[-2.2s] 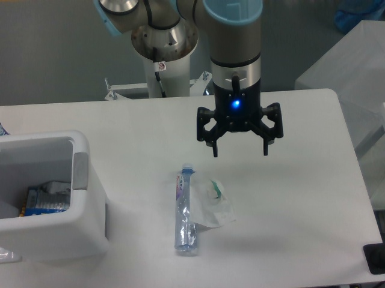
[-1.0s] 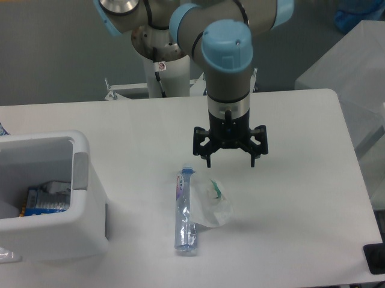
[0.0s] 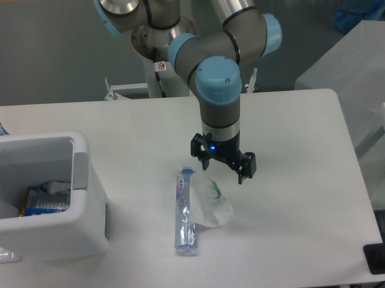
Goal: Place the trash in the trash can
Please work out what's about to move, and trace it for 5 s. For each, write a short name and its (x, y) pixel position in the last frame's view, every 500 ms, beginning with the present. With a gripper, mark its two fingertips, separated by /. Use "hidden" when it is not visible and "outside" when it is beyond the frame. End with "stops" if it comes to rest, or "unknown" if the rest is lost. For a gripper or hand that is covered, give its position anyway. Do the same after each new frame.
white plastic wrapper: (211, 203) (211, 203) (211, 203) (211, 203) (211, 203) (211, 204) (211, 210) (212, 216) (204, 219) (179, 217) (126, 206)
gripper: (242, 181)/(209, 168) (238, 186)/(205, 175) (232, 187)/(208, 167) (230, 189)/(212, 165) (225, 196)/(207, 173) (223, 195)/(211, 181) (216, 188)/(216, 188) (217, 193)/(217, 193) (213, 199)/(213, 199) (190, 195)/(190, 195) (139, 179)/(139, 179)

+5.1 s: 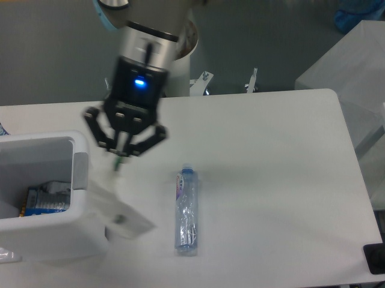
white plastic wrapper: (114, 204) (17, 163) (17, 167) (51, 189) (58, 193) stops
gripper: (121, 172)/(121, 172) (22, 139)/(22, 139) (32, 142)/(23, 138) (49, 144)/(2, 123) (184, 173)/(136, 166) (251, 195)/(206, 194) (269, 218)/(225, 220) (241, 227)/(201, 230) (218, 229)/(183, 232) (212, 235)/(177, 238) (208, 239)/(174, 241)

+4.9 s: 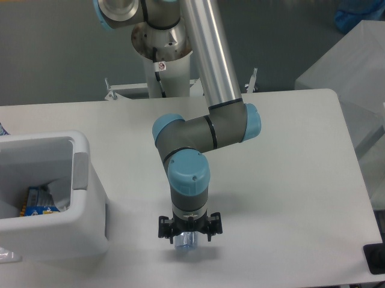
clear plastic bottle: (186, 211) (186, 211) (186, 211) (186, 211) (185, 211) (184, 211) (187, 212) (194, 214) (196, 203) (135, 181) (71, 161)
gripper: (209, 239)/(174, 241) (204, 241)/(170, 242) (203, 242)/(171, 244) (200, 243)/(172, 245) (196, 244)/(174, 245) (196, 244)/(174, 245) (196, 245)/(175, 246) (214, 248)/(189, 250) (228, 236)/(197, 237) (179, 218)/(141, 215) (79, 192)/(36, 182)

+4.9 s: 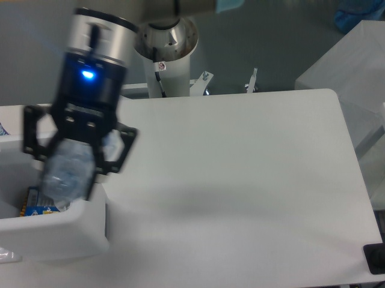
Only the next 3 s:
clear plastic bottle: (80, 161) (31, 168) (25, 183) (37, 193) (51, 197) stops
gripper: (87, 194)/(45, 186) (20, 211)/outside (22, 227)/outside (26, 231)/outside (40, 221)/outside (164, 228)/(108, 222) (282, 197)/(224, 196)

